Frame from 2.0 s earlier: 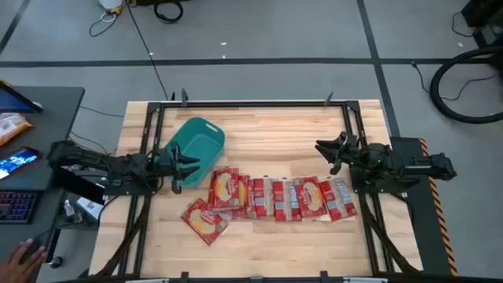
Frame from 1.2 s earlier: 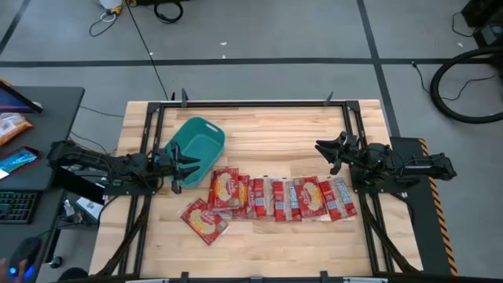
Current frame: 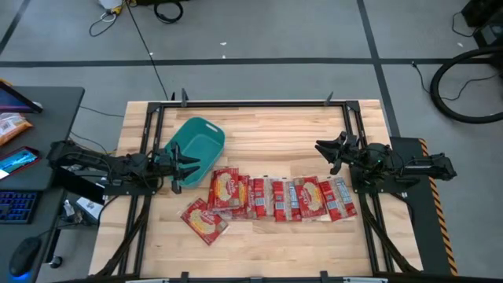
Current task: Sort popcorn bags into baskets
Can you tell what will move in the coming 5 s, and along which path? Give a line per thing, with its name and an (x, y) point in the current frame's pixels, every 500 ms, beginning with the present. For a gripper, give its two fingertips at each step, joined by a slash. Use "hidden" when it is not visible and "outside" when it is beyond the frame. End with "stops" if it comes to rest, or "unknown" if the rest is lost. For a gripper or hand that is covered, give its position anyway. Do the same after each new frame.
robot's left gripper: (200, 160)/(201, 167) (200, 160)/(201, 167) (200, 160)/(200, 166) (197, 155)/(197, 161) (198, 160)/(196, 166) (222, 182)/(221, 189) (234, 195)/(235, 205) (240, 203)/(243, 213) (238, 201)/(241, 213) (235, 195)/(238, 208) (235, 198)/(236, 208)

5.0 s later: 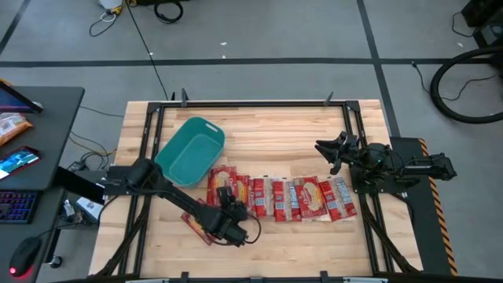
red popcorn bag: (224, 187) (223, 185) (222, 184) (222, 183) (219, 171) hidden hidden hidden hidden hidden hidden
robot's left gripper: (235, 198)/(236, 208) (234, 199)/(234, 203) (238, 197)/(238, 197) (233, 185)/(233, 185) (228, 168)/(228, 168) (219, 141)/(219, 141) (208, 138)/(208, 138) (193, 133)/(193, 133) (195, 131)/(195, 131) (201, 135)/(201, 135) (193, 151)/(192, 153)

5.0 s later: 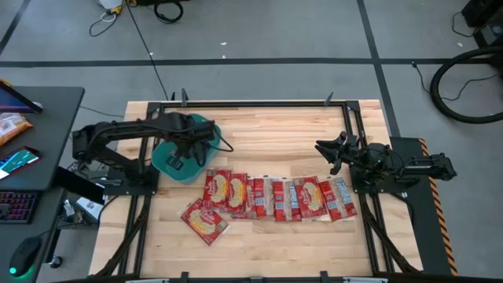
red popcorn bag: (217, 189) (217, 189) (217, 189) (217, 189) (217, 189) (217, 188) (217, 187) (216, 186) (216, 181) (216, 168) (215, 156)
robot's left gripper: (193, 151)/(192, 153) (198, 158)/(197, 165) (213, 187)/(213, 194) (218, 212)/(218, 219) (224, 210)/(225, 219) (224, 204)/(225, 217) (219, 201)/(220, 210) (217, 202)/(217, 202) (218, 196)/(218, 197) (220, 174)/(220, 174) (210, 148)/(210, 148)

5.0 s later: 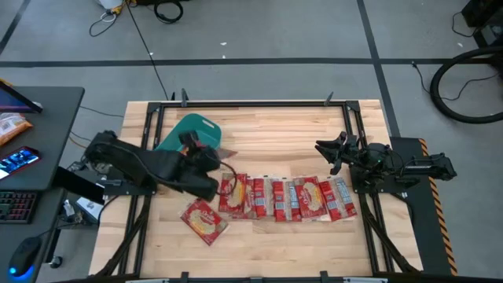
red popcorn bag: (215, 156) (206, 139) (201, 144) (195, 150) (191, 154) stops
robot's left gripper: (210, 148)/(210, 148) (205, 130)/(205, 130) (194, 129)/(194, 129) (196, 133)/(196, 133) (185, 156)/(185, 157) (192, 158)/(192, 164) (207, 190)/(206, 197) (205, 219)/(204, 226) (206, 230)/(205, 237) (193, 229)/(192, 236) (176, 213)/(176, 220)

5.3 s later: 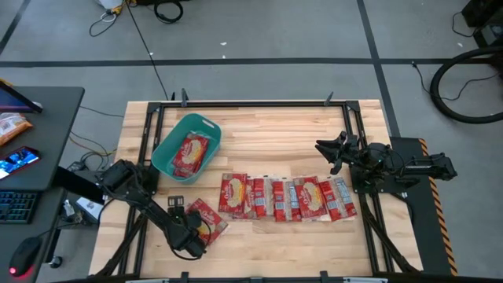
red popcorn bag: (204, 221) (204, 221) (205, 221) (207, 222) (209, 221) (210, 216) (207, 205) (207, 189) (207, 172) (205, 156) (198, 142)
robot's left gripper: (175, 212)/(175, 219) (175, 208)/(175, 221) (181, 210)/(180, 218) (183, 213)/(183, 216) (185, 211)/(185, 212) (190, 205)/(190, 205) (201, 194)/(201, 194) (204, 181)/(204, 181) (202, 159)/(202, 159) (196, 136)/(196, 136) (191, 123)/(191, 123)

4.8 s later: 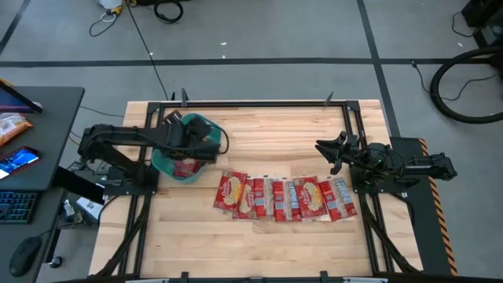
teal plastic basket: (186, 148) (186, 148) (186, 148) (186, 148) (192, 150) (197, 151) stops
red popcorn bag: (203, 146) (192, 136) (195, 140) (199, 145) (203, 150) (204, 152) (205, 155) (206, 156) stops
robot's left gripper: (194, 128)/(194, 128) (187, 117)/(187, 117) (184, 117)/(184, 117) (187, 128)/(187, 129) (189, 142)/(190, 142) (189, 143)/(189, 143) (184, 133)/(184, 133) (191, 142)/(192, 142) (192, 160)/(192, 160) (188, 167)/(188, 167) (189, 171)/(191, 172)

